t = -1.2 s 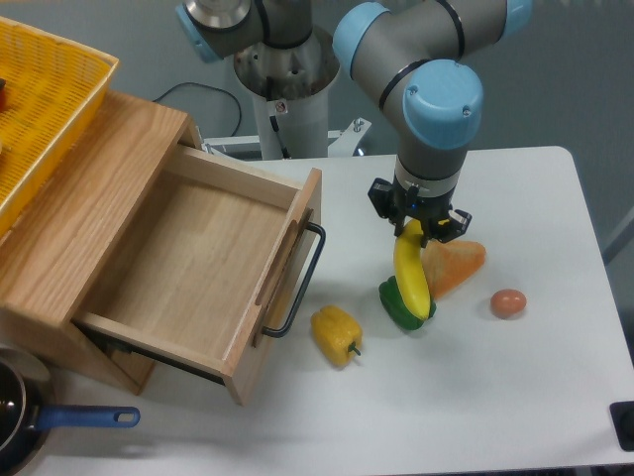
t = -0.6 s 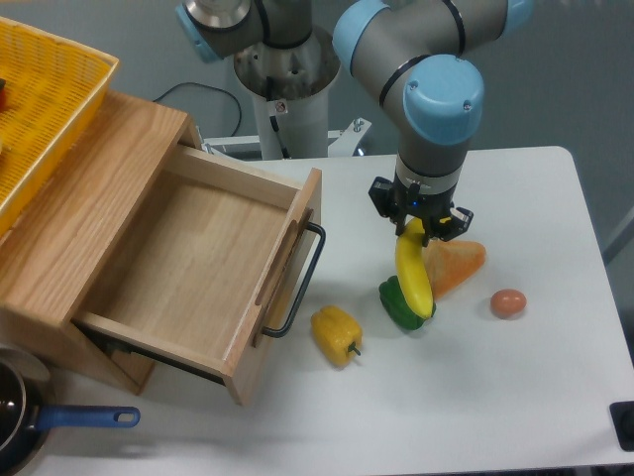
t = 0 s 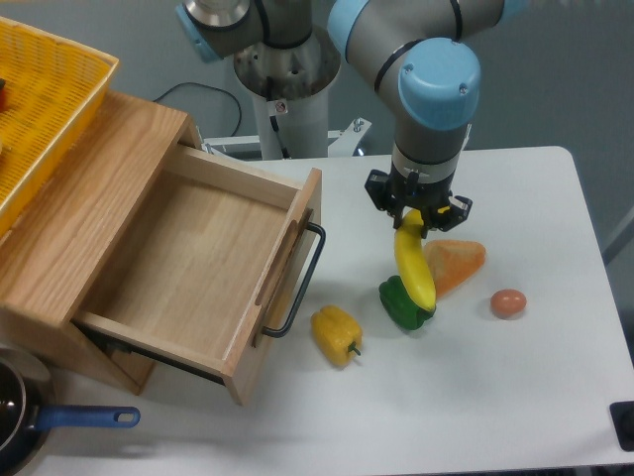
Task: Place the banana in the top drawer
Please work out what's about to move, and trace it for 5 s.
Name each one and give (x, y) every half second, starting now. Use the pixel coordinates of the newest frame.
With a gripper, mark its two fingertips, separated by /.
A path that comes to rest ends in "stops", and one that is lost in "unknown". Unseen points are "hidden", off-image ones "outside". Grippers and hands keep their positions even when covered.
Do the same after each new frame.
yellow banana: (414, 258) (399, 236) (366, 209) (345, 193) (318, 186) (288, 190) (258, 212) (231, 229) (210, 236) (203, 238) (197, 242)
gripper: (426, 235)/(401, 228) (407, 212)/(381, 205) (372, 190)/(345, 183) (345, 172)/(319, 166) (321, 157)/(294, 150) (284, 163)/(255, 156) (253, 195)/(222, 189) (233, 209)/(203, 202) (217, 215)/(188, 208) (212, 216)/(184, 210) (205, 220)/(177, 214)

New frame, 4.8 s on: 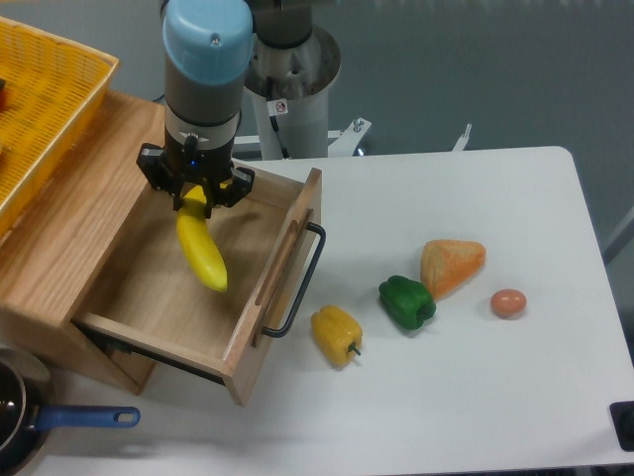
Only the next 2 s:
yellow banana: (200, 238) (190, 248) (182, 254) (177, 256) (169, 259)
gripper: (211, 217)/(182, 211) (200, 227)/(172, 221) (191, 234)/(163, 228) (188, 235)/(159, 228) (180, 238)/(150, 231)

